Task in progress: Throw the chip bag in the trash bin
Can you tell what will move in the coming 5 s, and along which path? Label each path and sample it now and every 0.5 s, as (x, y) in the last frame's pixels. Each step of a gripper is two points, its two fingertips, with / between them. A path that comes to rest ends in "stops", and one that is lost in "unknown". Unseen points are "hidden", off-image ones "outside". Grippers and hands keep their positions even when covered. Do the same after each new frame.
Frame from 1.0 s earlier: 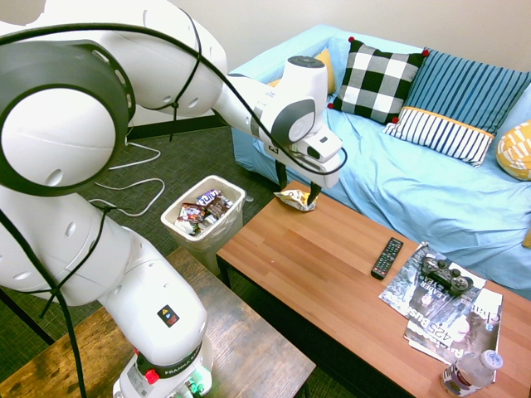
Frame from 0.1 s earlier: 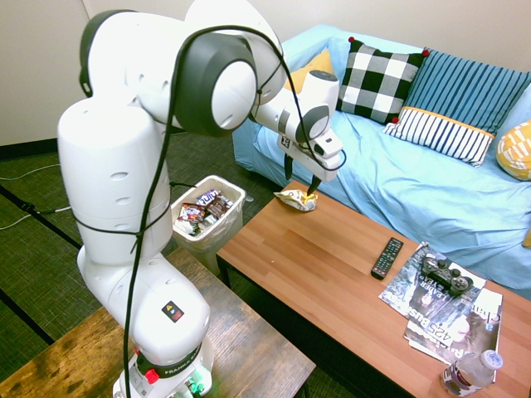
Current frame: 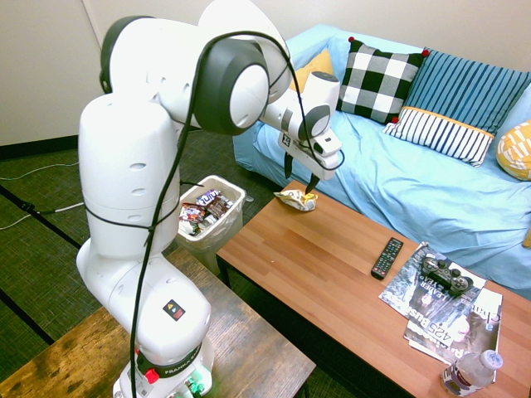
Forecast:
yellow and white chip bag: (296, 200) (296, 200) (296, 200) (297, 200) (300, 199) (301, 193) (284, 186) (247, 183) (220, 191) (209, 200) (204, 210)
gripper: (307, 191)/(290, 176) (307, 197)/(293, 183) (310, 207)/(297, 194) (311, 209)/(298, 197) (311, 208)/(299, 197) (309, 203)/(304, 198) (290, 179)/(289, 178) (250, 179)/(250, 179) (224, 187)/(224, 187) (205, 185)/(205, 185) (202, 187)/(201, 187)

